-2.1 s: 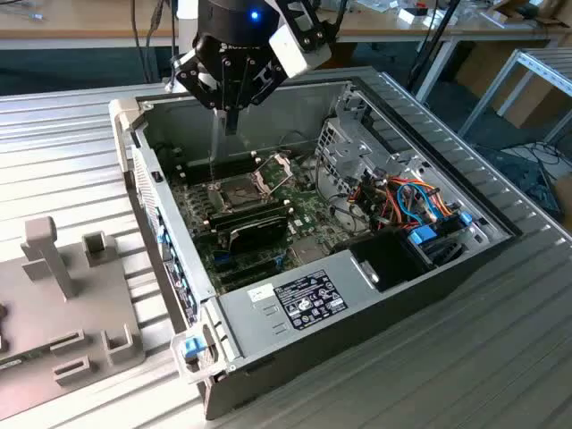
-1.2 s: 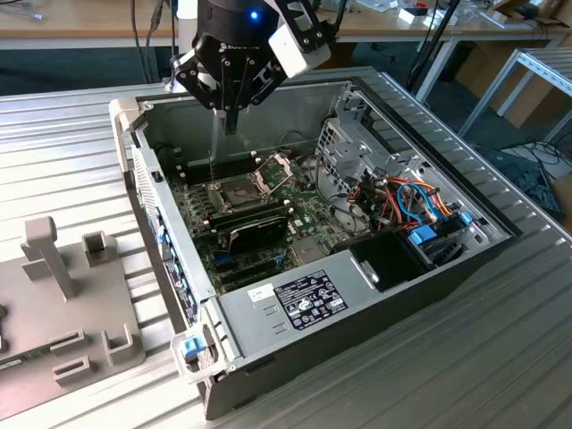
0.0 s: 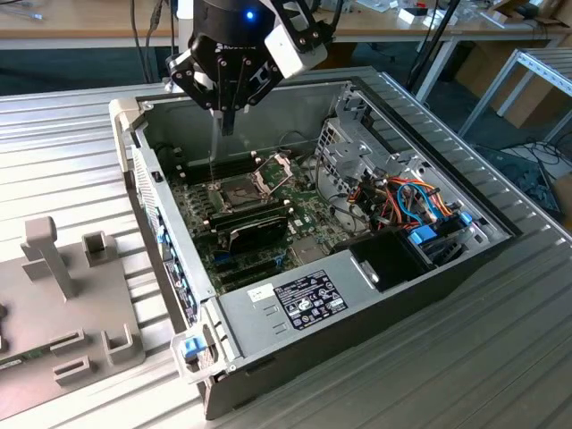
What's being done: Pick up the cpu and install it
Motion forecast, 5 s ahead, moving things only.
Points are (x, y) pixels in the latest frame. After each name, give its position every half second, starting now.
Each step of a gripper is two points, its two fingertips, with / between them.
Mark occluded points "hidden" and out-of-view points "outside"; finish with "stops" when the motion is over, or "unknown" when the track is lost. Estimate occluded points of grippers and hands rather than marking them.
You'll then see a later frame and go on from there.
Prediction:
gripper: (225, 131)/(225, 131) (225, 131)/(225, 131) (225, 131)/(225, 131) (221, 132)/(221, 132) (216, 133)/(215, 133) (209, 134)/(209, 134) (204, 135)/(203, 135) stops

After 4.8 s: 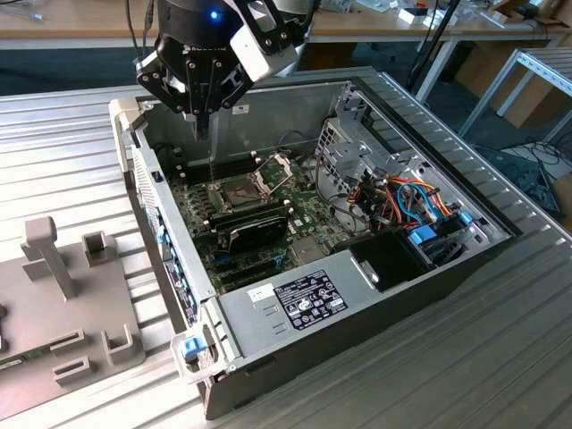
gripper: (201, 136)/(200, 136) (201, 136)/(200, 136) (199, 136)/(198, 136) (195, 137)/(194, 137) (191, 137)/(191, 137) (188, 138)/(188, 138) (185, 138)/(184, 139) (178, 140)/(177, 140) (170, 141)/(169, 141) (163, 142)/(163, 142) (157, 143)/(156, 143)

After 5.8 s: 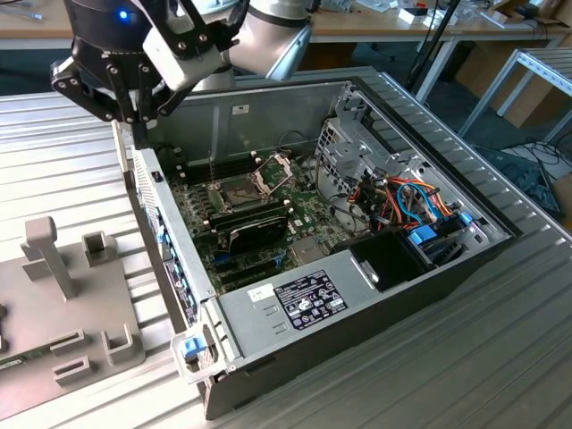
gripper: (142, 146)/(141, 146) (130, 148)/(129, 148) (116, 151)/(115, 151) (95, 154)/(94, 155) (78, 158)/(78, 158) (71, 159)/(70, 159) (70, 159)/(70, 159) (70, 159)/(70, 159) (69, 159)/(68, 159) (62, 160)/(62, 161) (55, 162)/(54, 162)

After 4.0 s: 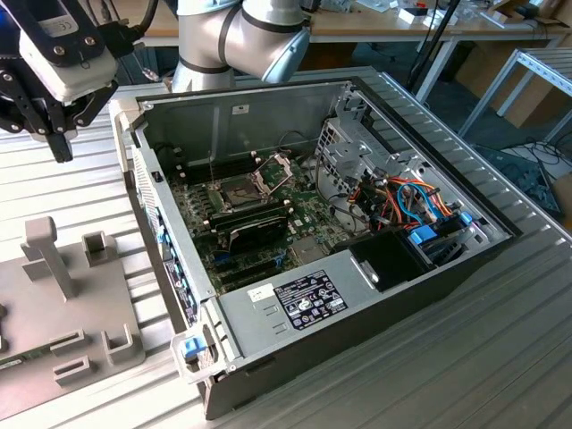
gripper: (69, 159)/(68, 159) (62, 160)/(62, 161) (55, 162)/(54, 162) (48, 163)/(48, 163) (42, 164)/(42, 164) (29, 166)/(28, 167) (12, 170)/(11, 170) outside outside outside outside

